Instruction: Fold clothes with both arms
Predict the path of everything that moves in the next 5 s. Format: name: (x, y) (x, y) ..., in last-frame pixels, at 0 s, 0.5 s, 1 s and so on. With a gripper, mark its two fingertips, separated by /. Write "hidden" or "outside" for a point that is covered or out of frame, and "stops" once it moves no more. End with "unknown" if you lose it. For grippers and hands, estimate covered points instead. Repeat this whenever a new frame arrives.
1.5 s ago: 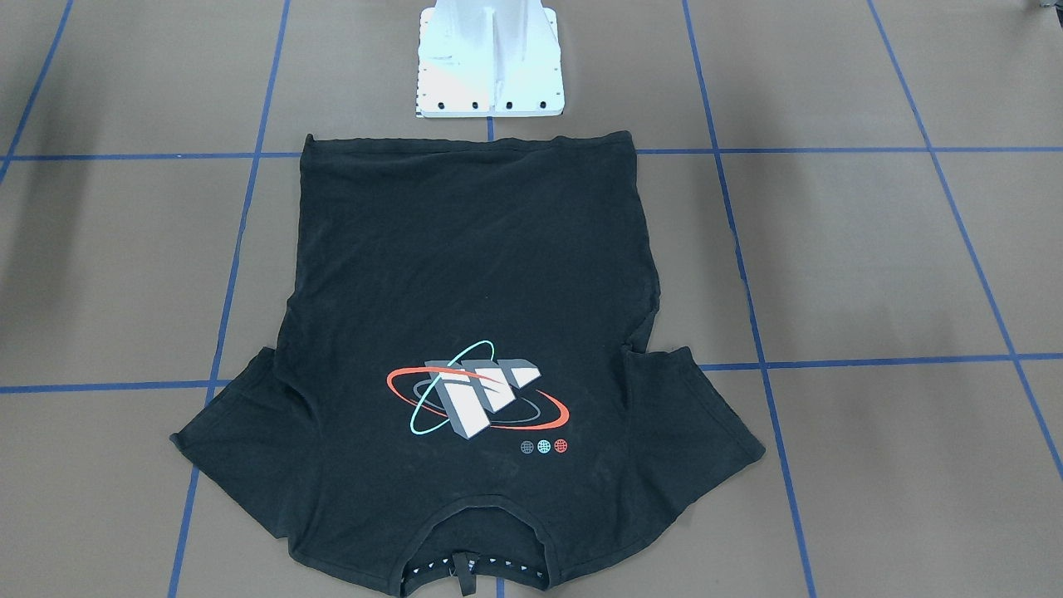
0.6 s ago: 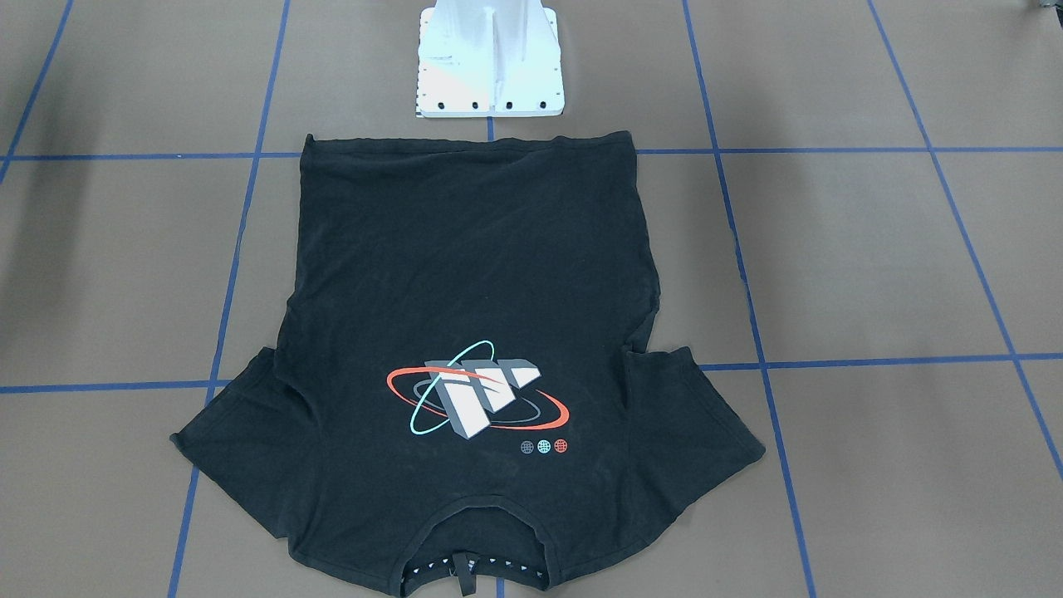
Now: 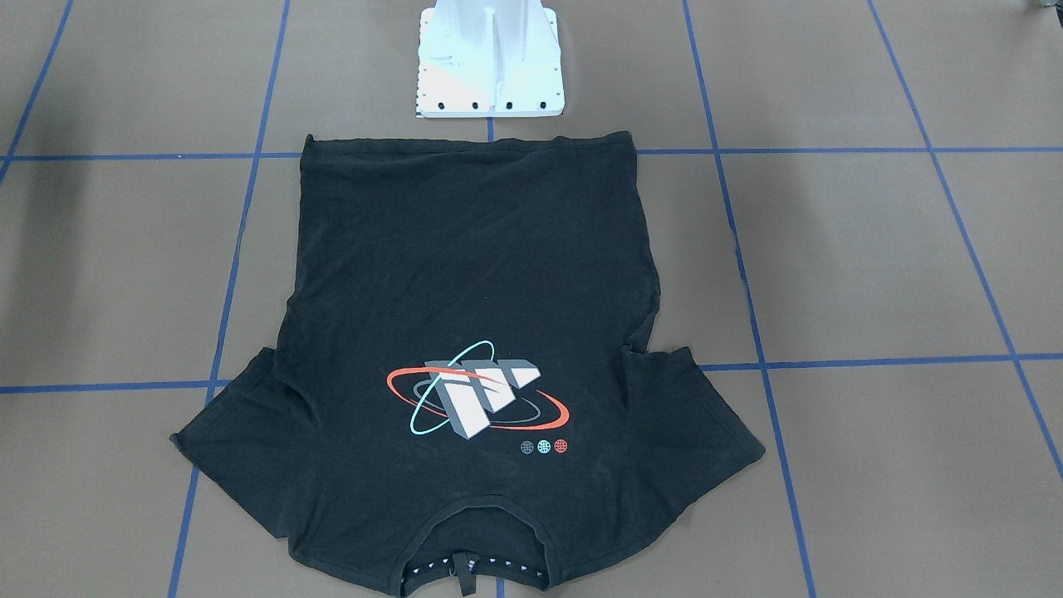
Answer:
robot's left gripper: outside outside outside/(1049, 296) outside/(1011, 309) outside/(1004, 311) stops
robot's right gripper: outside outside (48, 352)/outside (151, 405)/(87, 413) (198, 424)/(141, 432) (207, 431)/(158, 441) (204, 434)/(159, 446) (186, 442)/(185, 442) (190, 449)/(189, 449) (245, 451)/(244, 451) (335, 459)/(334, 459)

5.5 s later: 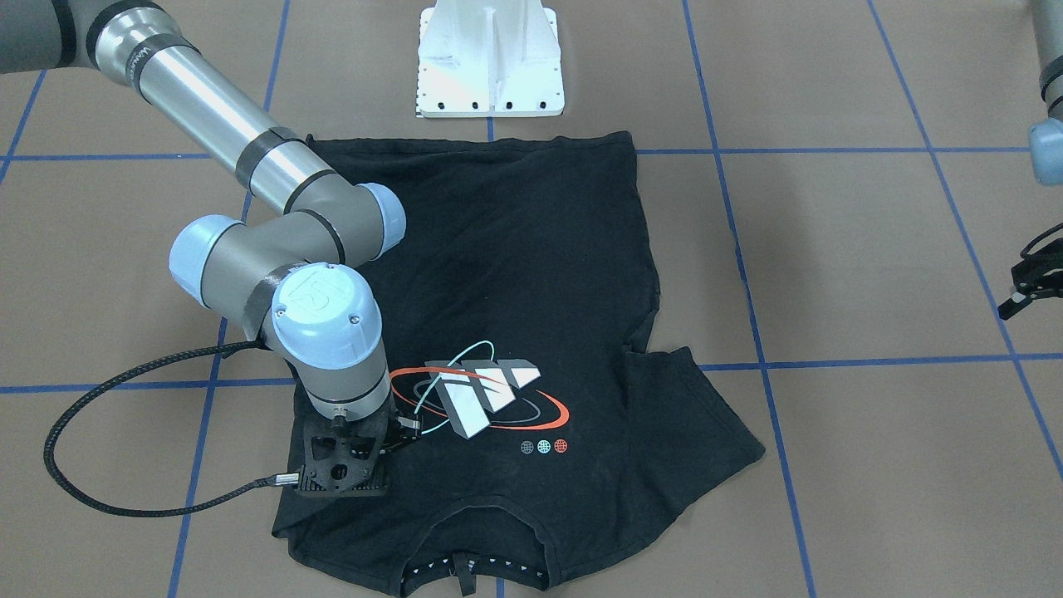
robot's left gripper: outside/(1003, 317) outside/(1003, 317) (1061, 359)/(990, 323) (958, 383)/(892, 353) (858, 431)/(795, 416) (815, 458)/(754, 448) (792, 458)/(735, 448) (777, 459)/(733, 452) (774, 461)/(740, 456) (773, 458)/(741, 454) (766, 458)/(744, 455)
robot's right gripper: (373, 456)/(372, 456) (386, 451)/(384, 451) (424, 453)/(368, 452) (387, 441)/(311, 443) (236, 408)/(156, 419) (88, 372)/(4, 391) (66, 366)/outside stops

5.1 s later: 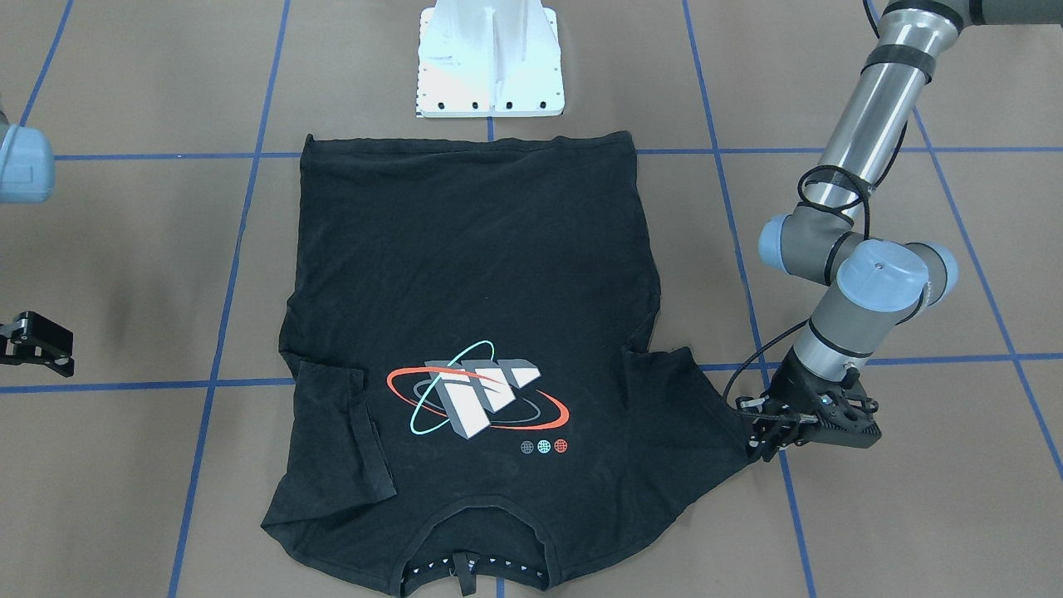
robot's left gripper: (764, 458)/(746, 455) (759, 458)/(749, 456) (738, 453)/(738, 453) (669, 460)/(669, 460) (568, 433)/(568, 433) (541, 438)/(541, 438) (550, 438)/(526, 442) (580, 399)/(522, 398) (635, 326)/(582, 318) (665, 235)/(618, 224) (649, 162)/(605, 152)
robot's right gripper: (68, 370)/outside (68, 370)/outside (69, 370)/outside (69, 370)/outside (69, 370)/outside (69, 370)/outside (70, 370)/outside (92, 357)/(11, 368) (162, 278)/(95, 284) (220, 203)/(164, 208) (267, 152)/(214, 153)

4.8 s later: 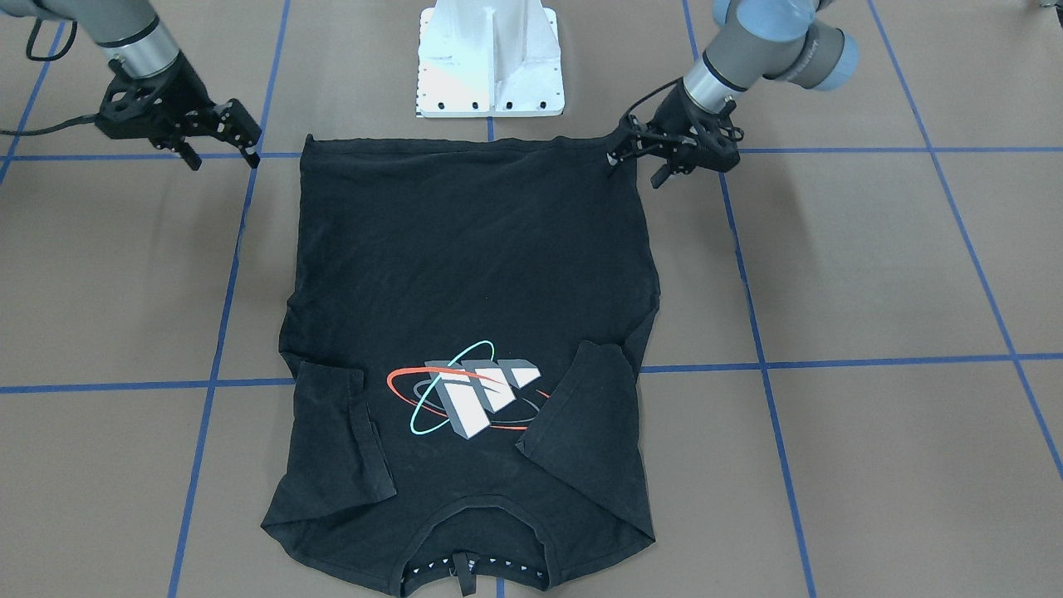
robot's left gripper: (651, 185)/(606, 174) (647, 138)/(605, 130) (642, 141)/(604, 136) (630, 144)/(608, 141) (633, 145)/(610, 142) (624, 144)/(619, 144) (621, 142)/(620, 142) stops
robot's right gripper: (255, 167)/(201, 169) (278, 137)/(226, 138) (280, 135)/(228, 137) (280, 135)/(228, 136) (280, 135)/(228, 136) (281, 134)/(229, 136) (282, 133)/(230, 135) (289, 134)/(238, 136) (314, 147)/(266, 149) (315, 147)/(282, 148) (315, 143)/(288, 144)

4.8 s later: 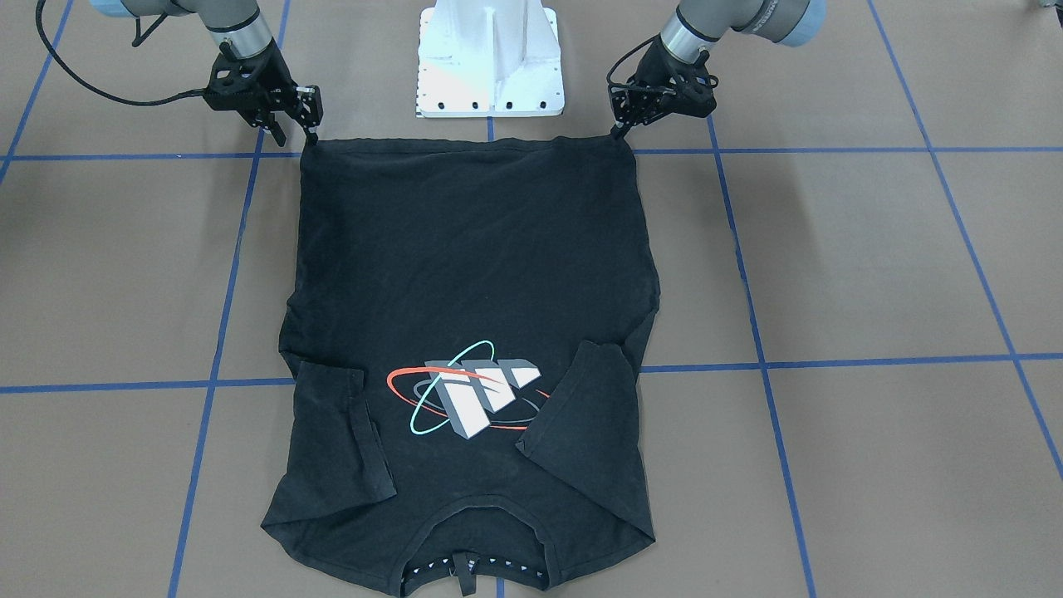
black printed t-shirt: (468, 360) (468, 360) (468, 360) (468, 359) (468, 358) (468, 338) (468, 281) (468, 240) (468, 266) (467, 292) (467, 309)
robot's left gripper: (614, 139)/(613, 139) (614, 138)/(613, 138) (615, 138)/(613, 137) (615, 137)/(613, 137) (614, 135)/(612, 134) (602, 91)/(601, 90) (603, 27)/(602, 26) (604, 1)/(603, 0) (609, 63)/(608, 62) (624, 132)/(623, 132) (638, 182)/(637, 182)
robot's right gripper: (315, 145)/(285, 145) (318, 140)/(293, 141) (318, 138)/(298, 139) (314, 138)/(306, 138) (312, 131)/(312, 131) (309, 109)/(309, 109) (298, 29)/(298, 29) (291, 4)/(291, 4) (262, 67)/(262, 67) (257, 139)/(256, 139) (244, 191)/(244, 191)

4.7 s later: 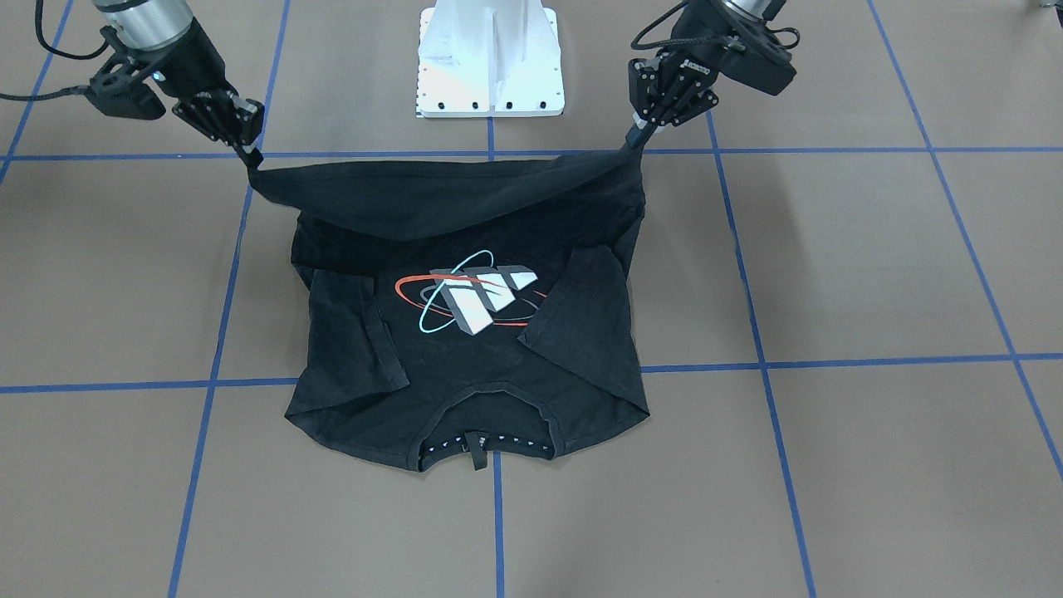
black printed t-shirt: (467, 302) (467, 313) (468, 324) (468, 331) (468, 334) stops
robot's left gripper: (633, 149)/(631, 149) (641, 203)/(639, 203) (651, 269)/(649, 269) (655, 322)/(653, 322) (659, 356)/(657, 356) (670, 377)/(668, 377) (663, 393)/(661, 393) (666, 398)/(664, 398) (668, 400)/(667, 400) (687, 406)/(668, 405) (712, 375)/(652, 365)
robot's right gripper: (257, 167)/(256, 167) (247, 205)/(246, 205) (263, 266)/(263, 266) (270, 317)/(270, 317) (248, 354)/(248, 354) (237, 377)/(237, 377) (255, 403)/(255, 403) (260, 404)/(259, 404) (262, 403)/(262, 403) (256, 406)/(252, 405) (259, 413)/(203, 403)

